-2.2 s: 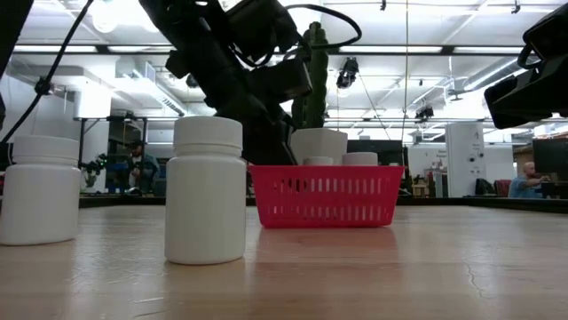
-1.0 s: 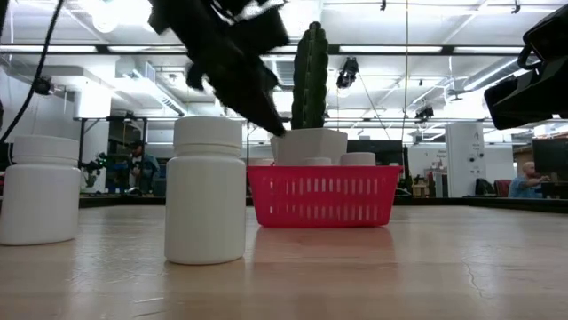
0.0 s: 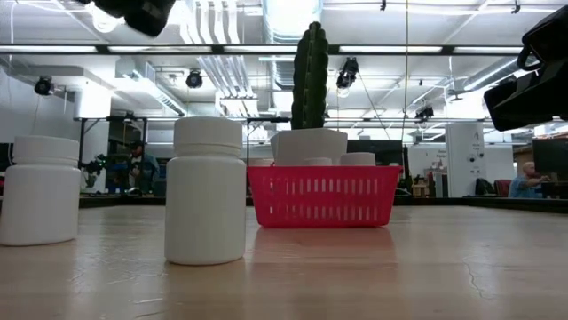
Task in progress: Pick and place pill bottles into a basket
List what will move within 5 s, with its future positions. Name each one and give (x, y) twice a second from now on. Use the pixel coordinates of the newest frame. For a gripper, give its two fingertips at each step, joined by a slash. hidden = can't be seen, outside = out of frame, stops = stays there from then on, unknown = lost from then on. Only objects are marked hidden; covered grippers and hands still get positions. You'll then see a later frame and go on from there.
white pill bottle: (39, 190) (39, 190) (39, 190) (39, 190) (39, 190) (40, 190) (43, 190) (51, 190) stops
robot's left gripper: outside (107, 38)/(95, 32) (127, 75)/(70, 49) (127, 104)/(60, 80) (116, 125)/(42, 107) (125, 106)/(50, 82) (111, 148)/(29, 133) (112, 136)/(25, 115) (102, 140)/(7, 118) (104, 173)/(14, 167) (104, 174)/(16, 167)

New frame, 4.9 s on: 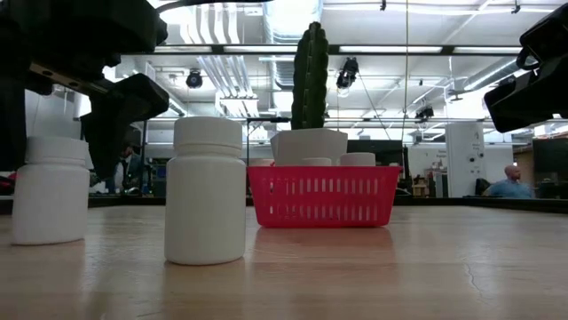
white pill bottle: (51, 190) (51, 190) (59, 188) (91, 126) (172, 110) (253, 95) (272, 126) (275, 153) (277, 169) (280, 177) (280, 180)
robot's left gripper: (104, 175)/(16, 168) (99, 175)/(19, 168) (87, 169)/(44, 165) (116, 113)/(74, 103) (219, 80)/(201, 77) (268, 85)/(258, 82) (274, 120)/(265, 117) (278, 137)/(268, 135) (280, 157)/(271, 156) (284, 161)/(275, 161) (283, 166)/(273, 165)

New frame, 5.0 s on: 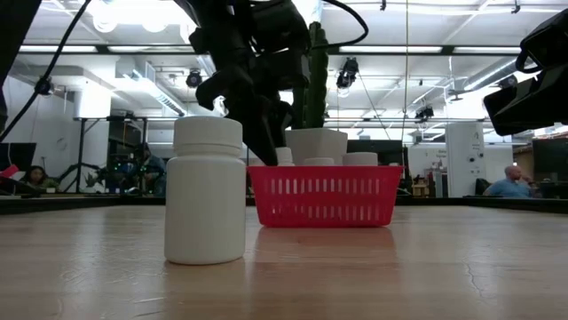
white pill bottle: (280, 180) (280, 181) (282, 185) (284, 188) stops
robot's left gripper: (283, 166)/(273, 165) (284, 166)/(274, 166) (286, 166)/(279, 165) (286, 166)/(279, 165) (287, 166)/(277, 165) (281, 155)/(270, 153) (275, 117)/(255, 110) (267, 39)/(211, 24) (249, 60)/(181, 40) (247, 95)/(178, 77) (239, 126)/(170, 116)

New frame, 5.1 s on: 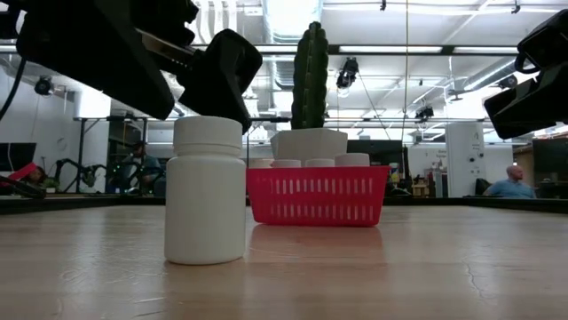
white pill bottle: (206, 190) (206, 190) (210, 190) (216, 187) (248, 135) (288, 103) (287, 123) (299, 132) (311, 140) (312, 147) (320, 162)
red plastic basket: (317, 196) (317, 196) (317, 196) (317, 196) (317, 196) (317, 196) (317, 196) (317, 196) (317, 196) (317, 196) (328, 196)
white pill bottle: (265, 189) (265, 189) (265, 189) (265, 189) (265, 189) (265, 189) (265, 189) (265, 189) (265, 189) (265, 189) (280, 189)
white pill bottle: (352, 188) (352, 188) (352, 188) (352, 188) (352, 188) (352, 188) (352, 188) (352, 188) (352, 188) (354, 188) (366, 188)
robot's left gripper: (242, 125)/(173, 114) (252, 159)/(190, 160) (261, 168)/(201, 171) (261, 146)/(227, 140) (277, 122)/(247, 119) (305, 78)/(293, 77) (303, 103)/(293, 101) (315, 99)/(305, 96) (324, 120)/(315, 118) (328, 126)/(320, 125) (335, 135)/(326, 134)

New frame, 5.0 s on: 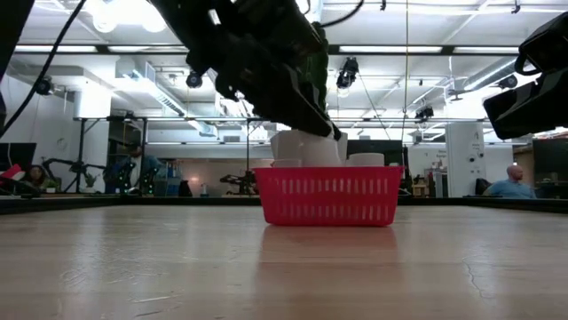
white pill bottle: (320, 162) (326, 167) (328, 165) (328, 170) (326, 182) (328, 188) stops
robot's left gripper: (335, 135)/(326, 134) (341, 141)/(334, 140) (345, 137)/(337, 135) (342, 140)/(335, 138) (344, 167)/(336, 166) (350, 162)/(343, 162) (353, 162)/(342, 160) (351, 156)/(341, 154) (332, 126)/(322, 122) (308, 139)/(308, 139) (295, 151)/(295, 151)

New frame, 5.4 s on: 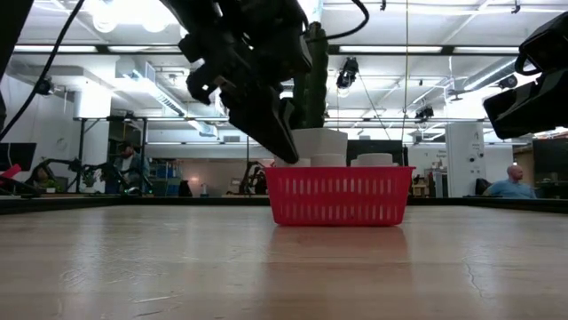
robot's left gripper: (292, 160)/(292, 160) (298, 166)/(298, 166) (302, 163)/(302, 163) (302, 164)/(302, 164) (300, 177)/(300, 177) (308, 184)/(308, 184) (303, 175)/(302, 175) (296, 134)/(296, 134) (269, 35)/(269, 35) (275, 23)/(275, 23) (278, 28)/(278, 28)
robot's right gripper: (499, 126)/(499, 126) (499, 126)/(499, 126) (499, 126)/(499, 126) (498, 126)/(498, 126) (498, 126)/(498, 126) (497, 125)/(497, 125) (497, 125)/(497, 125) (497, 124)/(497, 124) (496, 119)/(496, 119) (494, 113)/(494, 113) (496, 66)/(496, 66)

